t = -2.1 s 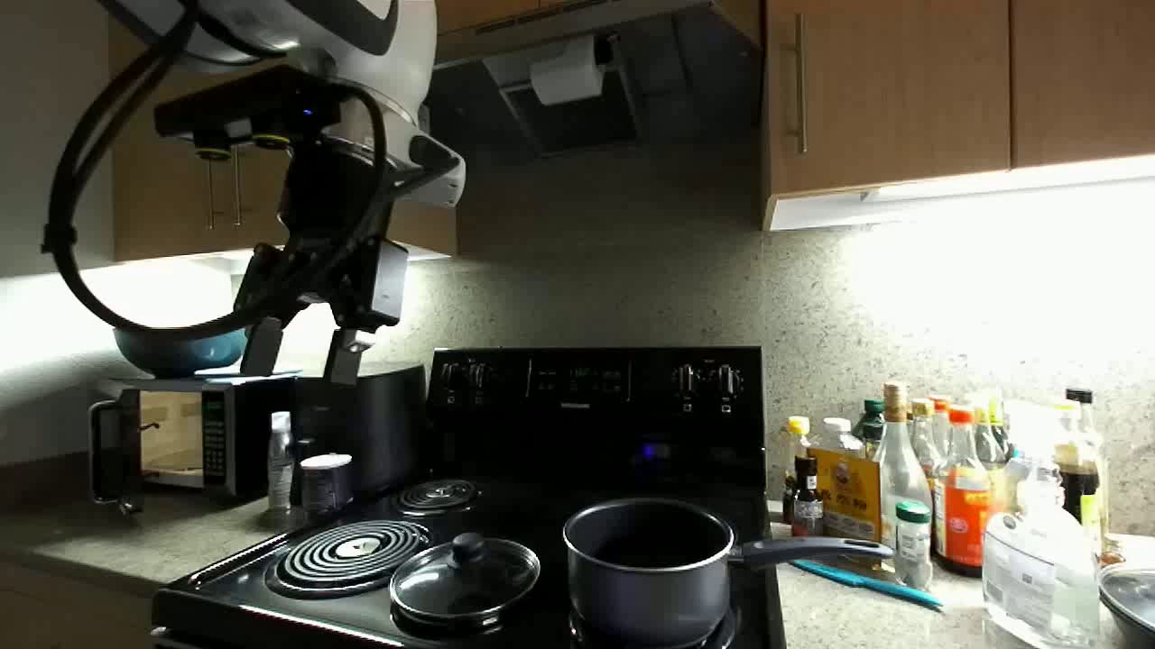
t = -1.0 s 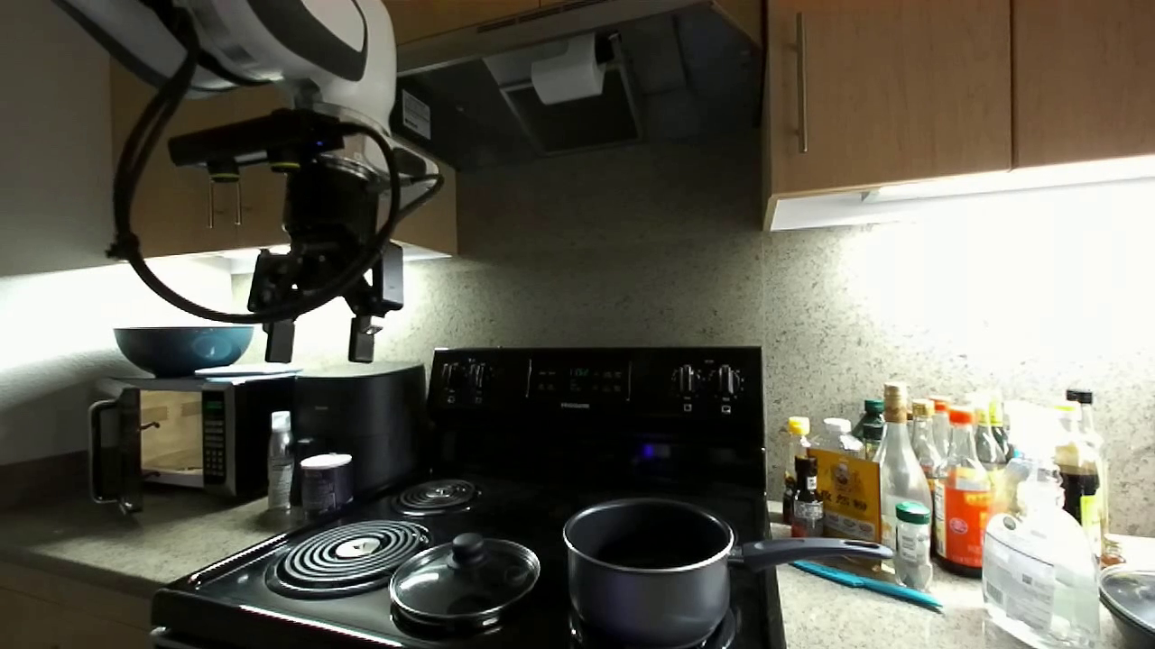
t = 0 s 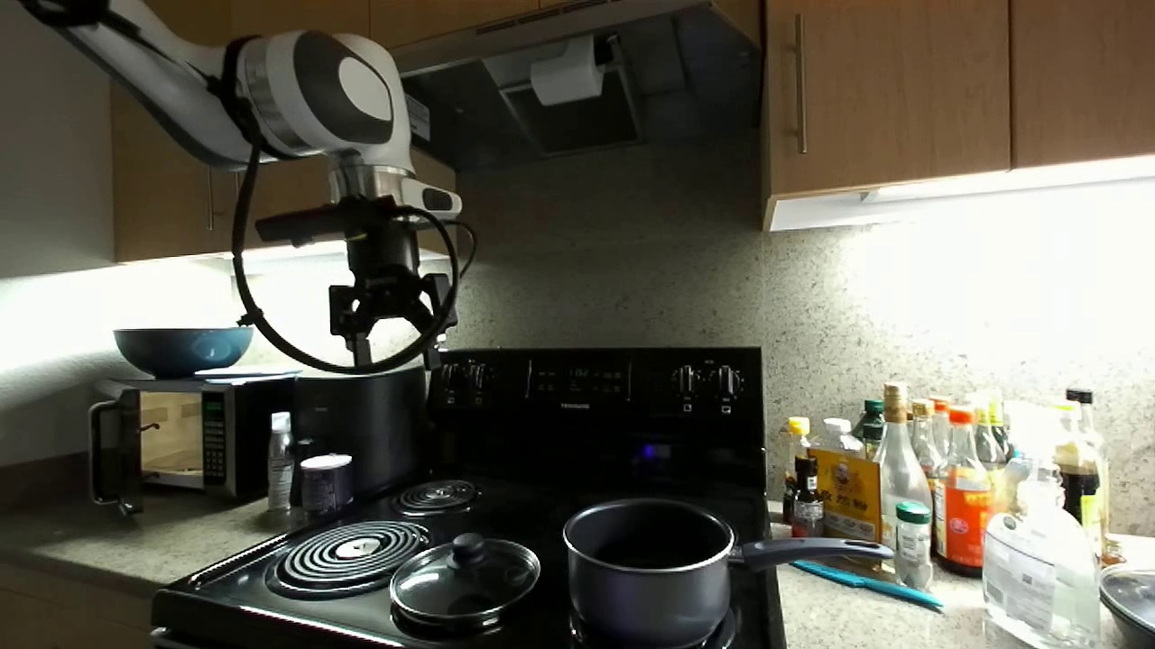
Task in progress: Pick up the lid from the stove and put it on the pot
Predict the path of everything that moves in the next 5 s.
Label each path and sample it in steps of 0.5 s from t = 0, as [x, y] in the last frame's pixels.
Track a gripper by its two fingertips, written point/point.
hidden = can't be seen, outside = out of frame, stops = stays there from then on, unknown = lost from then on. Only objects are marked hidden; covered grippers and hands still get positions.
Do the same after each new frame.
gripper: [433, 368]/[370, 372] [462, 421]/[401, 419] [465, 435]/[405, 432] [490, 488]/[432, 481] [493, 495]/[435, 487] [491, 538]/[434, 530] [498, 553]/[441, 544] [486, 547]/[430, 540] [489, 550]/[433, 542] [501, 553]/[445, 545] [500, 547]/[445, 538]

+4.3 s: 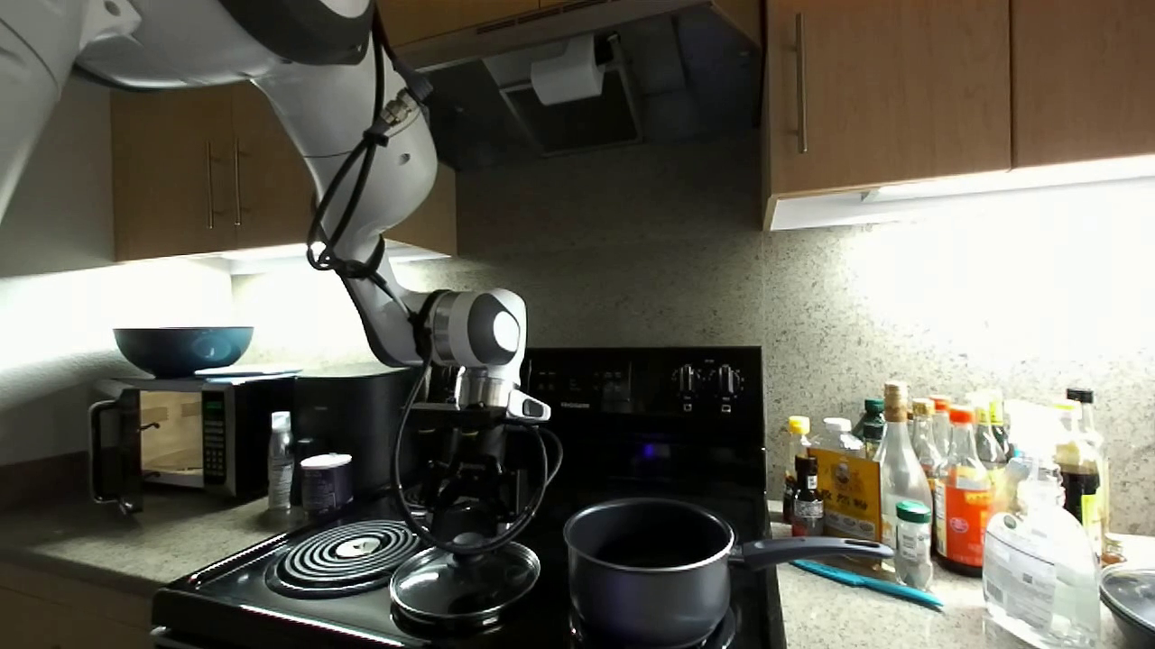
glass lid with black knob: [464, 577] [464, 577] [464, 577] [464, 577] [464, 577] [464, 577] [464, 577] [462, 574] [460, 571] [446, 559] [432, 548]
gripper: [496, 554]/[440, 546] [501, 547]/[446, 539] [500, 548]/[445, 540] [493, 554]/[453, 548] [499, 551]/[448, 544] [501, 551]/[446, 543] [502, 556]/[448, 548] [493, 561]/[454, 555] [488, 558]/[460, 554] [463, 534]/[434, 531] [453, 528]/[424, 525]

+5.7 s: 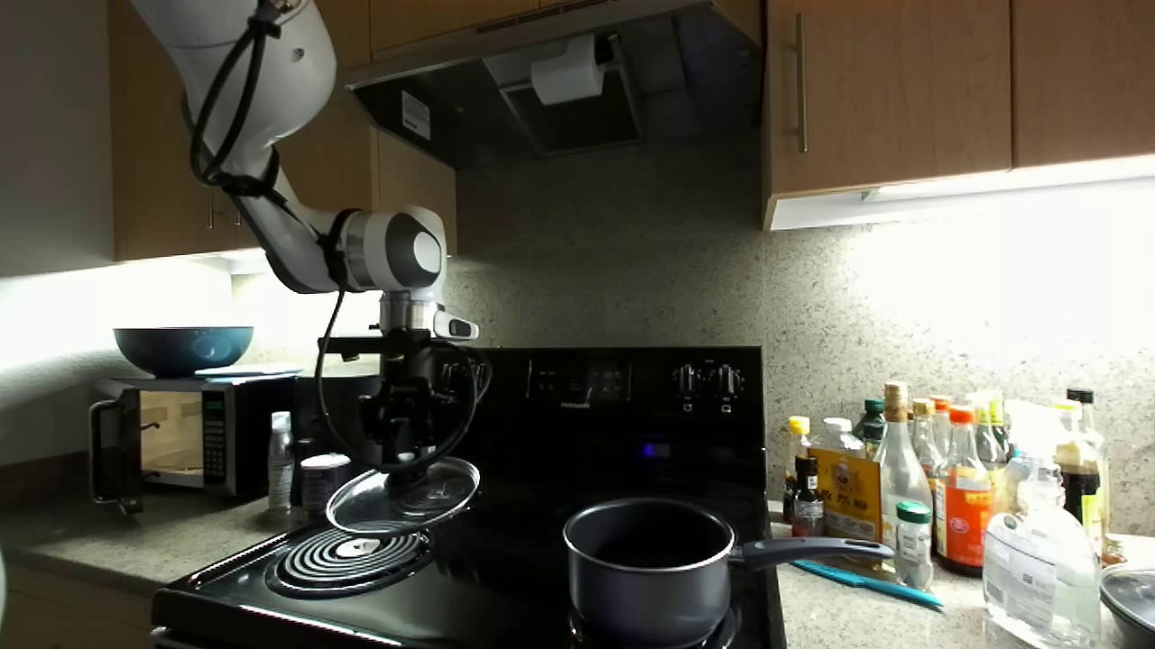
glass lid with black knob: [402, 494] [411, 482] [423, 469] [450, 453] [461, 455] [492, 457] [504, 459] [516, 457] [540, 454] [575, 454] [585, 460]
gripper: [421, 474]/[393, 472] [416, 465]/[388, 464] [440, 450]/[413, 448] [466, 434]/[441, 429] [468, 439]/[444, 433] [514, 439]/[493, 430] [526, 440]/[505, 430] [517, 447]/[502, 432] [534, 444]/[523, 428] [569, 442]/[557, 424] [584, 450]/[572, 432]

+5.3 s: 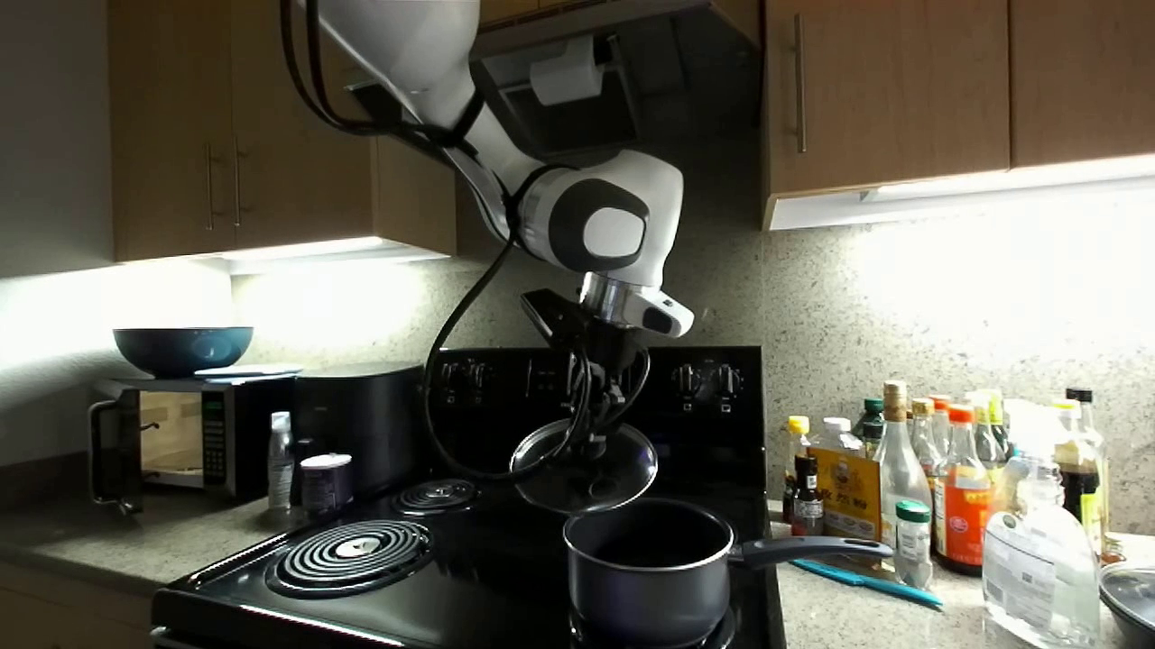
glass lid with black knob: [583, 465] [622, 472] [635, 490] [646, 506] [646, 513] [641, 518] [642, 523] [643, 529] stops
gripper: [590, 455]/[578, 436] [626, 460]/[616, 440] [629, 468]/[620, 447] [654, 493]/[643, 473] [650, 498]/[641, 478] [647, 503]/[637, 483] [648, 515]/[639, 495] [649, 515]/[639, 495] [656, 515]/[641, 484] [660, 512]/[642, 474] [647, 512]/[629, 476]

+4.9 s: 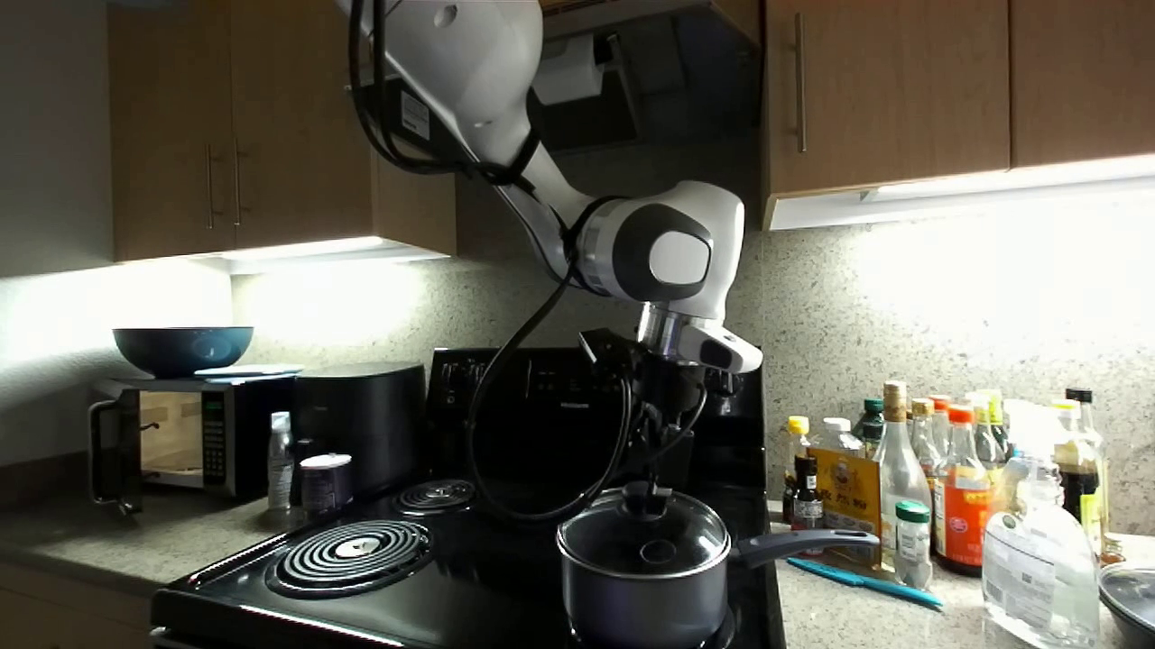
gripper: [654, 513]/[636, 475] [636, 514]/[618, 478] [631, 518]/[621, 495] stops

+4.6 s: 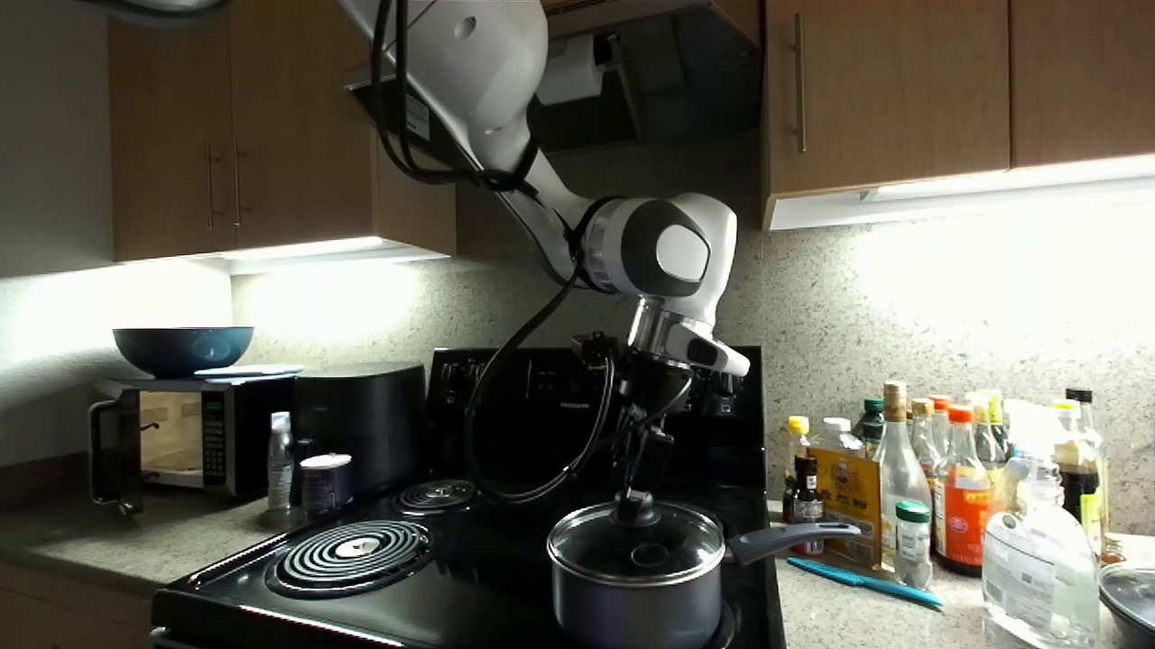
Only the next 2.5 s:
gripper: [628, 520]/[619, 498] [628, 520]/[619, 498] [628, 520]/[619, 498] [629, 519]/[618, 495] [635, 491]/[622, 463] [637, 477]/[623, 449]

